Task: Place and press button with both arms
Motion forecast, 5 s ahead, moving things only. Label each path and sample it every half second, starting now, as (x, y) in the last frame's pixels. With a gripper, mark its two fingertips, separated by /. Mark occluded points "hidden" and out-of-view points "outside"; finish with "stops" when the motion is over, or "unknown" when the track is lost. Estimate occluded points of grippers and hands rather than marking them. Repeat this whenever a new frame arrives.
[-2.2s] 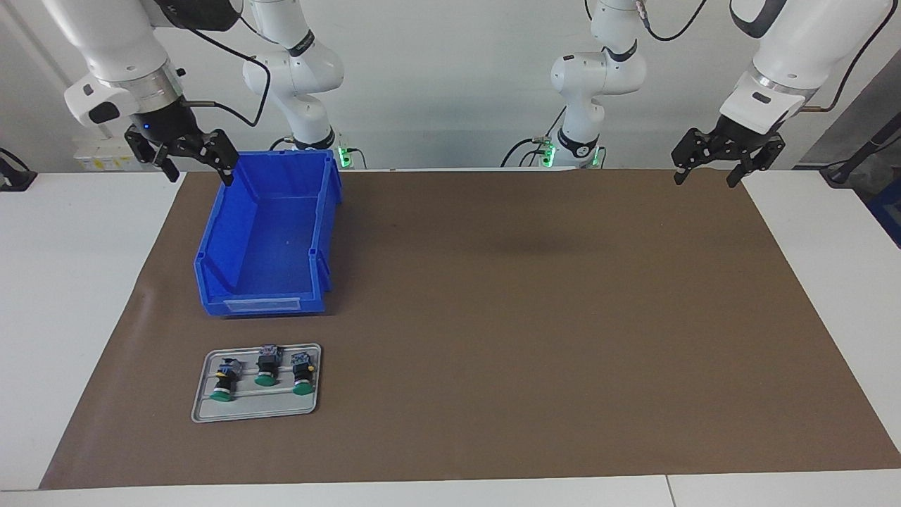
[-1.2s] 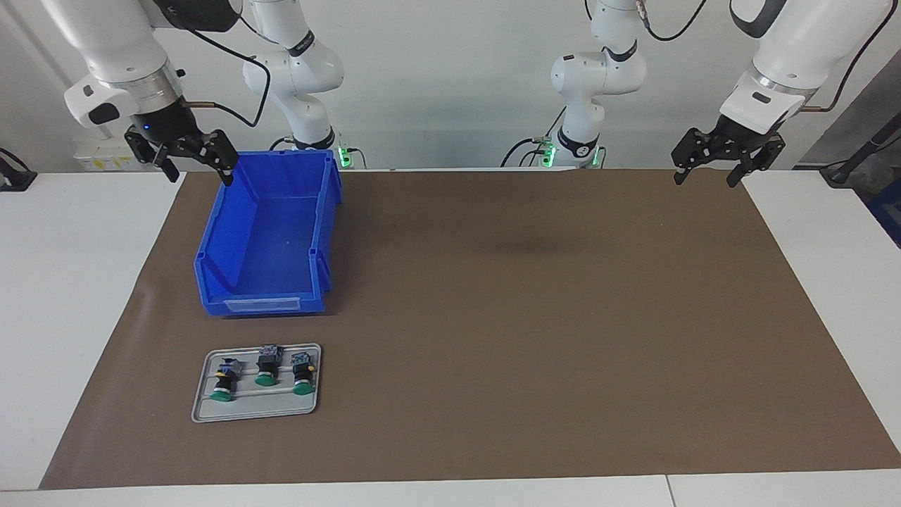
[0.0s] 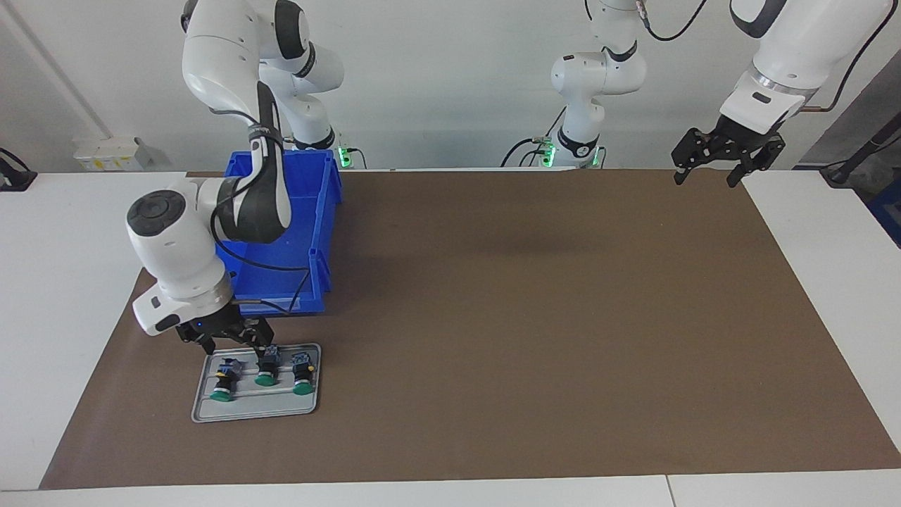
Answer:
green push button: (268, 366) (268, 366) (267, 366) (258, 370) (285, 349) (337, 322) (425, 295) (488, 280) (495, 280) (502, 279) (503, 279)
robot's left gripper: (678, 181)/(728, 183) (678, 181)/(728, 183) (678, 181)/(728, 183) (678, 181)/(728, 183) (678, 181)/(728, 183) (678, 181)/(728, 183) (678, 181)/(728, 183) (678, 181)/(728, 183) (678, 181)/(727, 182) (672, 183)/(718, 186) (654, 192)/(698, 204)
robot's right gripper: (215, 351)/(261, 354) (238, 366)/(281, 367) (249, 367)/(280, 365) (252, 368)/(272, 368) (254, 356)/(275, 360) (334, 314)/(349, 327) (429, 289)/(433, 305) (490, 277)/(493, 290) (503, 272)/(507, 285) stops

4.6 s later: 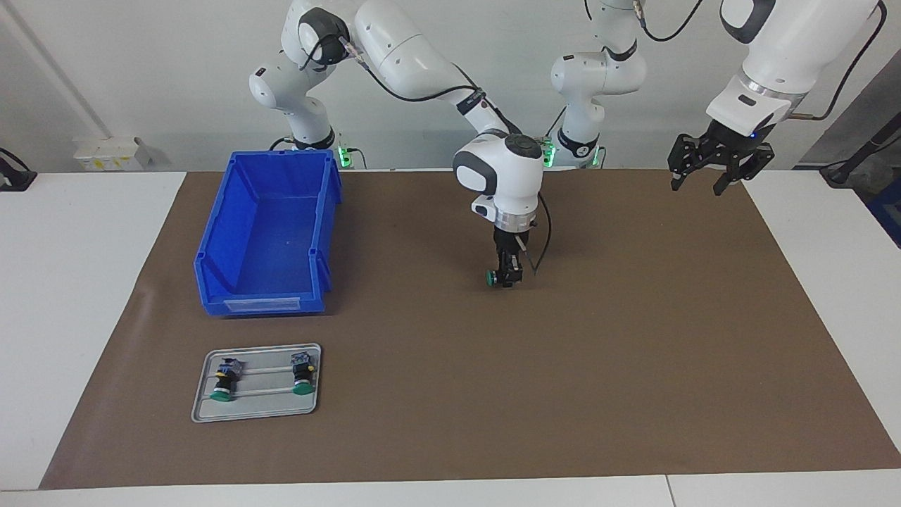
green push button: (503, 279) (503, 279) (503, 279) (503, 279) (503, 279) (503, 279) (505, 281) (507, 284) (529, 288) (558, 293) (584, 297)
robot's left gripper: (673, 187)/(716, 191) (647, 193)/(694, 206) (617, 196)/(654, 223) (564, 217)/(586, 249) (517, 243)/(531, 273) (490, 264)/(504, 294) (481, 271)/(492, 299) (488, 283)/(492, 296) (507, 289)/(513, 302) (544, 292)/(553, 306) (569, 298)/(580, 312)
robot's right gripper: (503, 275)/(506, 287) (499, 272)/(506, 293) (481, 268)/(494, 293) (413, 261)/(431, 286) (299, 246)/(328, 268) (216, 216)/(257, 229) (185, 182)/(232, 191) (166, 186)/(219, 189) stops

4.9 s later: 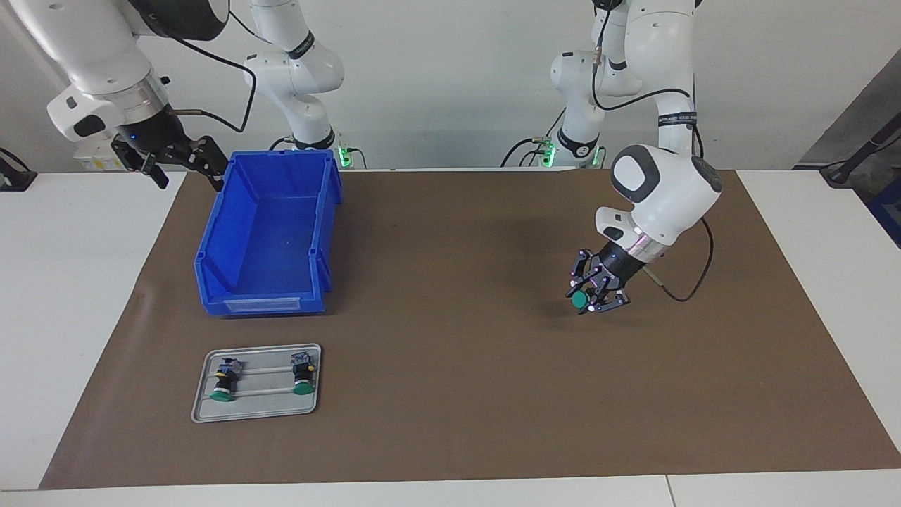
green push button: (584, 297) (567, 294) (543, 287) (530, 278) (530, 270) stops
robot's left gripper: (568, 298)/(579, 312) (554, 294)/(565, 308) (530, 285)/(541, 298) (517, 273)/(527, 286) (518, 264)/(534, 284) (520, 257)/(544, 285) (515, 248)/(542, 276) (539, 254)/(567, 282) (564, 256)/(594, 286) (575, 242)/(609, 270) (556, 237)/(593, 256)

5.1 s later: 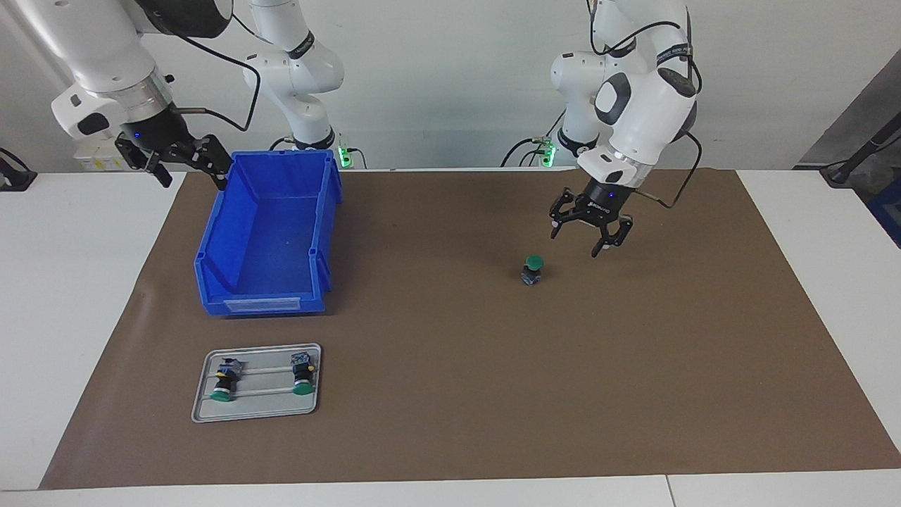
robot's left gripper: (553, 237)/(590, 254) (550, 245)/(553, 245) (544, 255)/(545, 255) (535, 265)/(535, 265) (531, 265)/(539, 267) (540, 250)/(579, 259) (590, 250)/(631, 256) (639, 233)/(686, 237) (669, 199)/(720, 202) (673, 191)/(725, 194) (674, 192)/(725, 194)
robot's right gripper: (171, 184)/(222, 187) (171, 184)/(223, 187) (171, 184)/(223, 187) (171, 184)/(223, 187) (172, 184)/(223, 187) (172, 184)/(223, 187) (178, 185)/(230, 187) (293, 196)/(343, 199) (452, 241)/(493, 249) (505, 257)/(542, 270) (516, 260)/(552, 271)

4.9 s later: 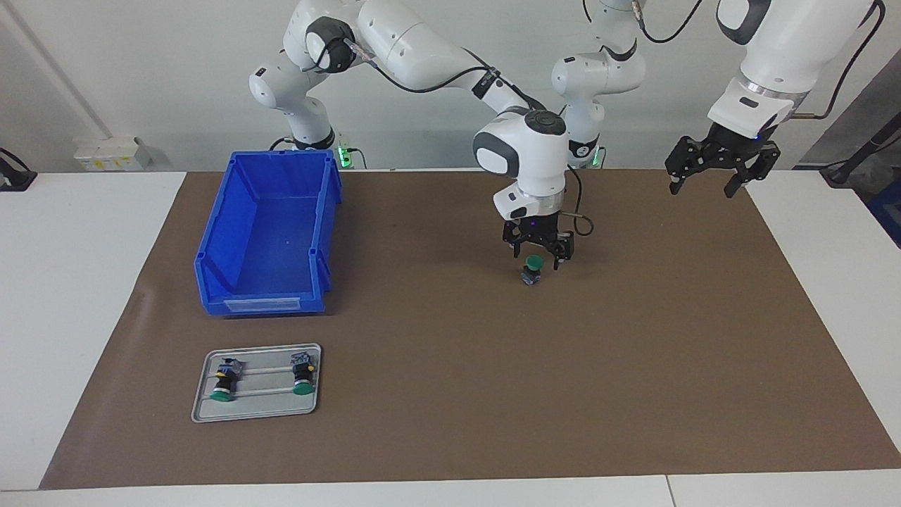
green push button: (531, 270) (531, 270) (531, 270) (529, 272) (488, 260) (370, 236) (261, 233) (267, 255) (277, 267) stops
robot's right gripper: (518, 257)/(554, 269) (513, 264)/(548, 275) (516, 267)/(546, 276) (522, 272)/(538, 277) (502, 272)/(519, 275) (364, 236)/(385, 237) (227, 236)/(247, 233) (261, 258)/(279, 256) (271, 271)/(287, 270) (249, 266)/(289, 264) (204, 233)/(250, 233)

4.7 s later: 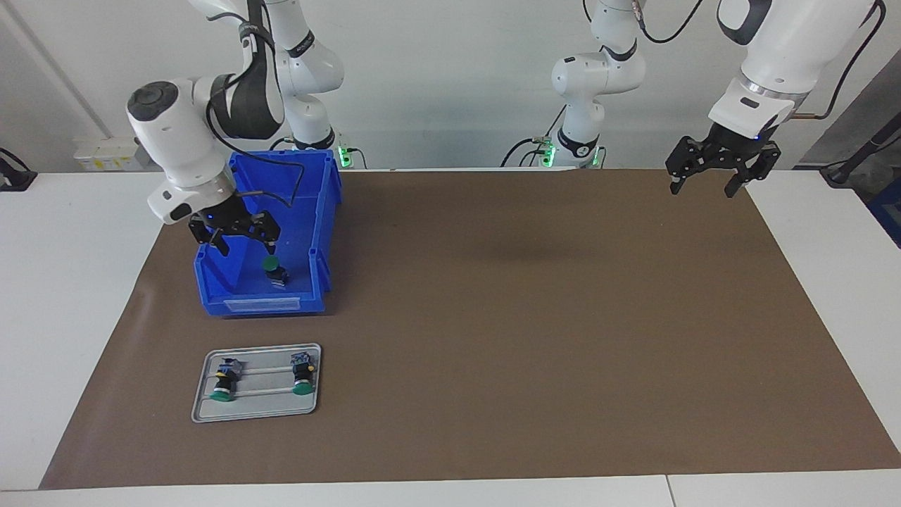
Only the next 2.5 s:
robot's right gripper: (230, 254)/(272, 252) (190, 215)/(238, 215) (170, 181)/(223, 183) (175, 184)/(227, 187) stops

